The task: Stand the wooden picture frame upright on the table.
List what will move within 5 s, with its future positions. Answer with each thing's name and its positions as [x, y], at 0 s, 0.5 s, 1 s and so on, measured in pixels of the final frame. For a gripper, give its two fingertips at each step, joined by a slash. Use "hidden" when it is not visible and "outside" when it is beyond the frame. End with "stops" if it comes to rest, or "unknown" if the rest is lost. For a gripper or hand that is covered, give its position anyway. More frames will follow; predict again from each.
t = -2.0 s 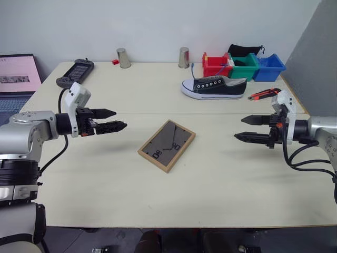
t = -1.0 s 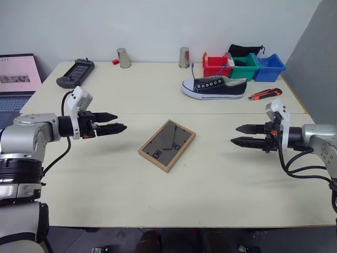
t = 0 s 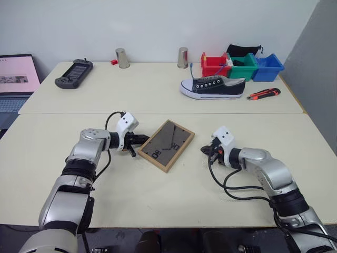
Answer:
wooden picture frame: [167, 145] [172, 150] [178, 154] [182, 157] [182, 158] stops
left gripper: [150, 138]/[148, 140] [155, 146]/[154, 148] [160, 152]/[159, 153] [162, 154]/[161, 155] [163, 153]/[162, 155] [164, 153]/[163, 154] [155, 155]/[154, 156] [152, 155]/[152, 156] [157, 158]/[156, 159] [163, 162]/[161, 163] [167, 163]/[164, 165]
right gripper: [201, 149]/[201, 150] [195, 145]/[195, 146] [197, 149]/[197, 151] [200, 156]/[200, 158] [200, 159]/[201, 160] [201, 162]/[201, 163] [214, 160]/[215, 161] [221, 158]/[221, 160] [216, 160]/[216, 161] [211, 162]/[212, 163] [208, 163]/[208, 164]

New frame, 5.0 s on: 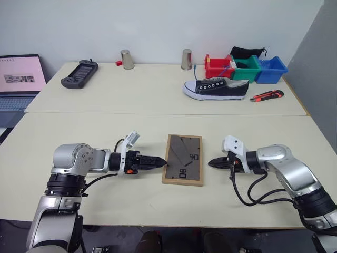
wooden picture frame: [184, 160] [186, 160] [185, 160] [178, 158] [177, 157] [175, 155] [174, 153] [173, 148] [176, 143] [178, 138] [180, 138]
left gripper: [167, 163]/[164, 165] [173, 161]/[168, 164] [174, 161]/[170, 164] [175, 161]/[171, 164] [174, 162]/[171, 165] [173, 161]/[170, 164] [172, 160]/[170, 163] [173, 155]/[170, 158] [175, 151]/[173, 154] [177, 146]/[176, 149] [179, 147]/[177, 150]
right gripper: [208, 163]/[208, 164] [205, 161]/[205, 162] [204, 161]/[204, 162] [196, 162]/[197, 164] [197, 160]/[198, 162] [208, 156]/[208, 158] [218, 152]/[219, 153] [217, 140]/[218, 139] [206, 129]/[209, 125] [196, 118]/[200, 111] [180, 127]/[184, 121]

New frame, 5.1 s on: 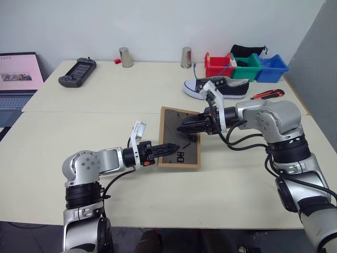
wooden picture frame: [180, 138] [180, 138] [180, 137] [182, 137] [177, 135] [178, 125] [182, 125] [182, 132] [186, 136] [191, 141] [193, 142]
left gripper: [180, 147]/[177, 150] [179, 147]/[177, 150] [179, 145]/[177, 149] [181, 146]/[179, 149] [176, 142]/[174, 145] [176, 129]/[175, 132] [181, 128]/[180, 132] [180, 137]/[179, 140] [184, 142]/[183, 145] [189, 147]/[187, 150] [191, 147]/[189, 150]
right gripper: [176, 129]/[181, 123] [175, 128]/[179, 124] [177, 126]/[180, 125] [187, 129]/[190, 126] [216, 136]/[217, 128] [214, 151]/[212, 135] [209, 143]/[207, 129] [205, 141]/[204, 130] [204, 147]/[203, 138] [204, 153]/[202, 147] [204, 152]/[203, 145]

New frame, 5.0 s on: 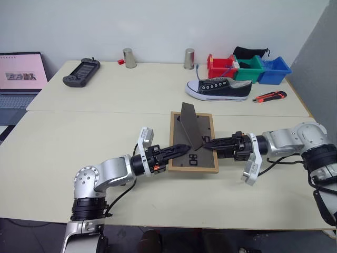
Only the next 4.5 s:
wooden picture frame: [193, 142] [193, 140] [192, 139] [191, 139] [192, 137] [193, 126] [179, 111] [166, 132] [159, 145] [156, 150]
left gripper: [191, 147]/[189, 150] [191, 145]/[190, 148] [190, 144]/[188, 147] [187, 143]/[185, 147] [174, 142]/[169, 148] [155, 143]/[147, 139] [141, 135]/[132, 127] [130, 145]/[120, 133] [119, 155]/[108, 141] [116, 160]/[106, 144]
right gripper: [204, 152]/[203, 145] [203, 155]/[201, 152] [201, 155]/[200, 152] [201, 154]/[200, 152] [202, 151]/[201, 148] [203, 135]/[202, 131] [188, 102]/[191, 101] [175, 120]/[178, 117] [167, 132]/[169, 129] [165, 138]/[166, 133]

